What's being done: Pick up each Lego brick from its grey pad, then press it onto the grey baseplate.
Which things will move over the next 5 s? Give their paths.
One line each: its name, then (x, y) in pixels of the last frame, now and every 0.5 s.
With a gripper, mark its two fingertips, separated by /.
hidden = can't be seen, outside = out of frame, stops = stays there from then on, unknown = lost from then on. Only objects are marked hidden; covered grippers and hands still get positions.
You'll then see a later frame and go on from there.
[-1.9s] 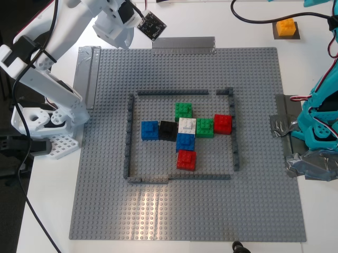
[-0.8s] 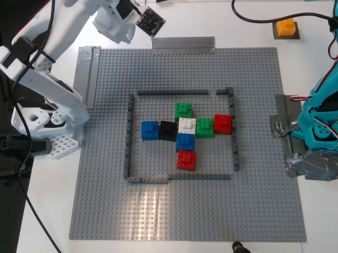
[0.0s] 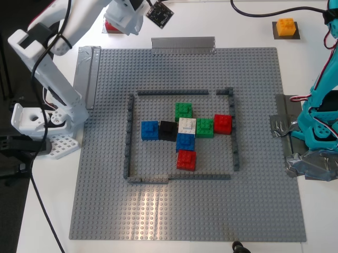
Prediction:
orange Lego brick: (286, 27) (286, 27) (286, 27) (286, 27) (286, 27) (286, 27) (287, 26) (290, 21) (271, 59) (246, 106) (225, 144)
robot's left gripper: outside (293, 3)/outside (292, 14)/(290, 2) (293, 21)/(291, 10) (291, 22)/(288, 11) (288, 29)/(286, 19) (288, 29)/(287, 25) (293, 22)/(292, 18) (267, 29)/(263, 25) (243, 98)/(238, 97) (224, 142)/(219, 143)
robot's right gripper: (139, 32)/(139, 32) (128, 9)/(128, 9) (103, 19)/(103, 19) (105, 12)/(105, 12) (108, 29)/(108, 27) (111, 14)/(112, 3) (114, 17)/(115, 5) (112, 23)/(114, 12) (112, 24)/(114, 14) (114, 23)/(114, 18) (113, 25)/(113, 21)

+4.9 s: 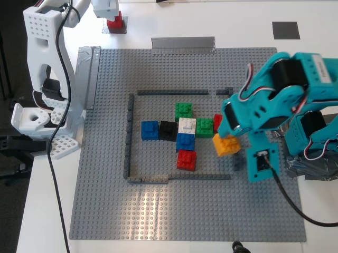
orange Lego brick: (227, 144) (219, 141) (212, 140) (213, 145) (213, 149) (211, 151) (210, 149) (208, 145) (207, 145) stops
red Lego brick: (115, 20) (123, 21) (136, 29) (164, 68) (176, 86) (179, 91) (181, 95) (181, 98) stops
robot's left gripper: (231, 137)/(226, 138) (209, 141)/(204, 142) (214, 134)/(209, 134) (218, 141)/(213, 141) (215, 146)/(210, 146) (212, 148)/(207, 148) (210, 143)/(205, 143) (211, 142)/(206, 142) (209, 142)/(204, 142) (207, 142)/(202, 142) (205, 142)/(201, 142)
robot's right gripper: (113, 24)/(114, 20) (113, 15)/(114, 10) (133, 35)/(137, 31) (158, 74)/(164, 72) (173, 87)/(178, 87) (174, 90)/(179, 89) (176, 94)/(181, 94) (175, 98)/(180, 97) (173, 99)/(187, 97) (170, 79)/(185, 74) (140, 42)/(141, 41)

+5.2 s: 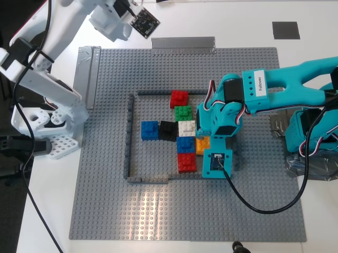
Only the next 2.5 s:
robot's left gripper: (205, 142)/(200, 142) (204, 142)/(199, 142) (204, 139)/(199, 138) (206, 139)/(195, 138) (201, 127)/(189, 126) outside
robot's right gripper: (127, 38)/(127, 38) (107, 30)/(107, 30) (110, 31)/(111, 31) (108, 40)/(108, 39) (111, 27)/(111, 27) (113, 24)/(113, 24)

